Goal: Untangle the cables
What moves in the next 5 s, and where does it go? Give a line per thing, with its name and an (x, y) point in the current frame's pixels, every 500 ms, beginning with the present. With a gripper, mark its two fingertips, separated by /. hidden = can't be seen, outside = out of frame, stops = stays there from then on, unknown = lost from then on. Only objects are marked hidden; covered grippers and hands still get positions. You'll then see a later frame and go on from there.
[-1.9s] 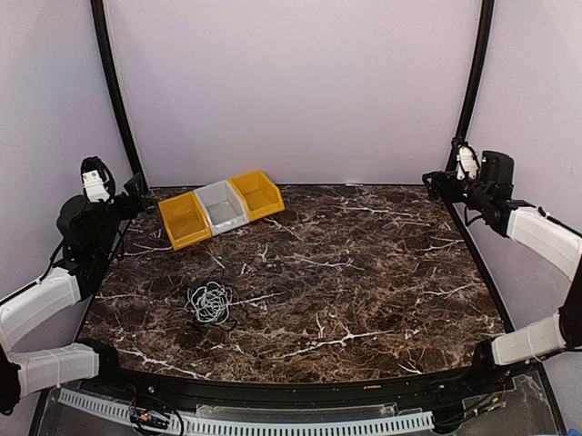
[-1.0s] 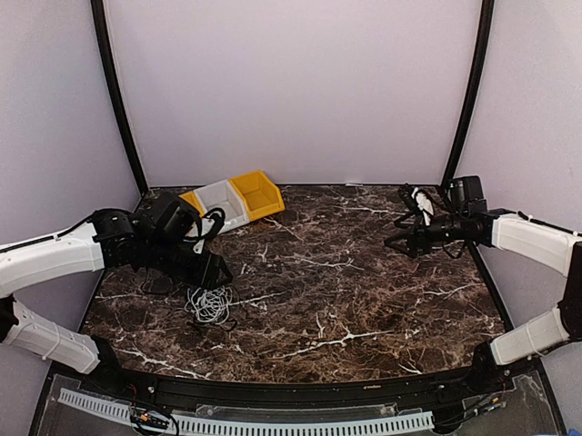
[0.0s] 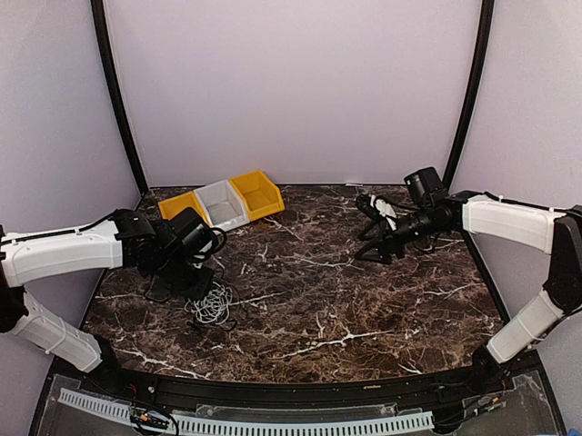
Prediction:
white cable: (211, 302) (250, 302) (259, 303) (245, 306) (241, 305) (205, 259) (160, 200) (113, 148) (138, 175) (168, 202) (184, 223)
pale grey cable: (210, 304) (251, 307) (261, 311) (252, 312) (253, 314) (250, 314) (246, 314) (243, 313) (250, 310) (259, 306) (262, 307)
thin dark cable: (209, 301) (250, 296) (268, 294) stops
thick black cable: (207, 311) (223, 309) (229, 309) (228, 308) (228, 307) stops
robot's left gripper: (204, 291)/(208, 293) (263, 280)/(264, 281) (247, 258)/(247, 259) (218, 279)/(219, 279) (210, 275)/(211, 275) (167, 174)/(167, 173) (135, 95)/(136, 94) (82, 24)/(82, 23) (151, 111)/(152, 111) (171, 121)/(173, 120) (161, 120)/(162, 120)
robot's right gripper: (356, 257)/(359, 239) (332, 259)/(332, 241) (304, 276)/(302, 254) (250, 290)/(253, 270) (239, 310)/(241, 293) (240, 310)/(241, 302) (239, 308)/(240, 307) (243, 313)/(244, 311) (252, 310)/(253, 291) (272, 272)/(272, 239) (276, 308)/(278, 277)

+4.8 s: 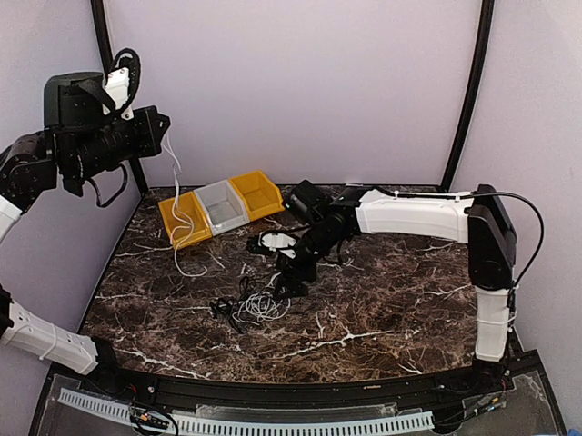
white cable: (182, 214) (189, 242) (194, 264) (196, 277) (198, 289) stops
robot's left gripper: (167, 121)/(169, 121) (165, 154)/(166, 154) (157, 202)/(158, 202) (207, 254)/(223, 260) (262, 290)/(273, 302) (269, 293)/(269, 293) (233, 301)/(238, 303) (174, 259)/(197, 258) (176, 281)/(196, 281) (197, 273)/(212, 279) (205, 270)/(206, 270)
robot's right gripper: (275, 299)/(278, 269) (284, 322)/(285, 300) (286, 321)/(285, 297) (280, 312)/(280, 289) (282, 315)/(283, 292) (283, 316)/(283, 293) (296, 270)/(294, 242) (306, 279)/(304, 253) (307, 283)/(305, 258) stops

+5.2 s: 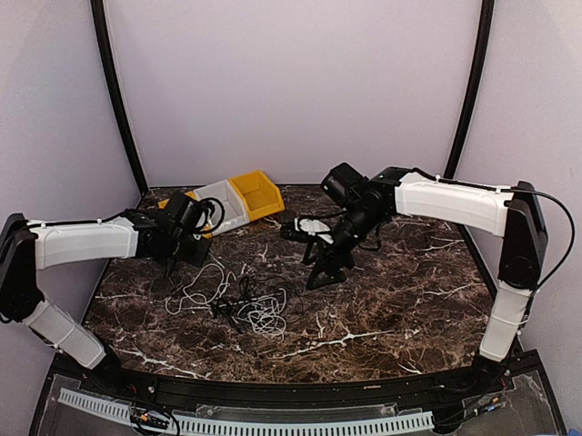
white cable: (202, 289) (202, 289) (202, 289) (202, 290) (204, 286) (206, 283) (206, 283) (201, 271) (169, 192) (181, 179) (183, 177)
robot's left gripper: (199, 246)/(199, 247) (183, 207)/(206, 215) (194, 258)/(212, 269) (210, 268)/(213, 270) (201, 231)/(202, 232) (181, 238)/(200, 243) (177, 285)/(192, 284) (185, 259)/(186, 259) (149, 134)/(150, 133) (158, 80)/(159, 79) (151, 90)/(152, 90)
robot's right gripper: (308, 288)/(306, 263) (308, 288)/(305, 264) (308, 291)/(305, 267) (308, 291)/(305, 268) (308, 293)/(305, 270) (307, 295)/(304, 273) (305, 301)/(302, 279) (305, 302)/(302, 280) (304, 310)/(300, 287) (336, 286)/(336, 262) (374, 274)/(382, 253)

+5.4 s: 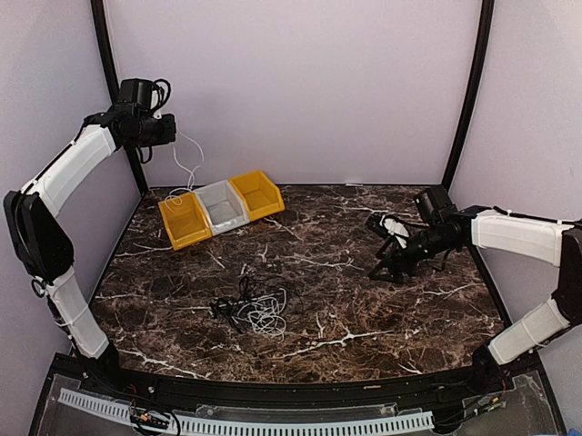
white cable: (185, 176) (185, 183) (194, 201) (193, 180) (181, 147) (177, 140) (178, 165) (182, 197) (183, 208) (183, 213) (184, 218)
robot's left gripper: (170, 133)/(171, 133) (175, 140)/(176, 140) (175, 148)/(175, 148) (169, 118)/(170, 117) (155, 80)/(157, 80) (153, 76)/(154, 76) (157, 101)/(158, 101) (161, 142)/(162, 142) (165, 187)/(166, 186) (151, 185)/(152, 185) (175, 204)/(175, 204)

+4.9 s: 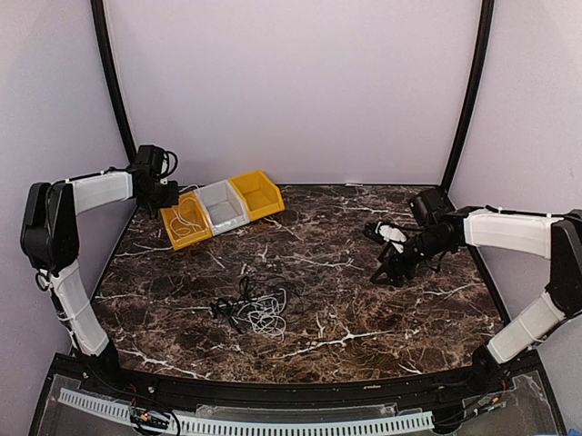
robot's left gripper: (171, 200)/(172, 200) (181, 211)/(182, 211) (168, 200)/(185, 198) (177, 189)/(191, 185) (230, 199)/(244, 202) (239, 286)/(249, 293) (251, 305)/(260, 313) (252, 309)/(258, 315) (251, 286)/(255, 290) (216, 265)/(242, 276) (203, 267)/(228, 272)
robot's right gripper: (372, 281)/(379, 260) (372, 285)/(380, 266) (372, 287)/(380, 267) (372, 287)/(380, 267) (372, 284)/(380, 265) (339, 252)/(342, 230) (322, 276)/(322, 256) (323, 278)/(323, 259) (307, 285)/(306, 266) (272, 314)/(269, 296) (266, 311)/(265, 304)

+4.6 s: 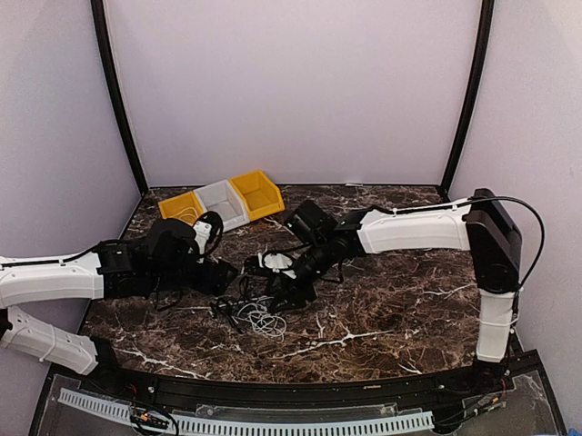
thin dark cable: (269, 297) (267, 295) (266, 294) (253, 263) (284, 180) (310, 124) (308, 183) (306, 241) (306, 247) (307, 254) (308, 255)
robot's left gripper: (211, 264)/(237, 273) (204, 267)/(229, 273) (221, 267)/(238, 278) (254, 269)/(261, 275) (261, 281)/(265, 285) (262, 299)/(266, 302) (257, 283)/(266, 291) (249, 224)/(268, 235) (278, 216)/(293, 224) (303, 242)/(320, 255) (310, 230)/(338, 243)
robot's right gripper: (270, 312)/(267, 295) (265, 308)/(265, 305) (255, 273)/(255, 272) (243, 216)/(243, 216) (296, 91)/(296, 91) (340, 51)/(341, 50) (329, 129)/(329, 129) (325, 182)/(325, 182) (324, 201)/(325, 201) (324, 199)/(324, 198) (326, 196)/(326, 196)

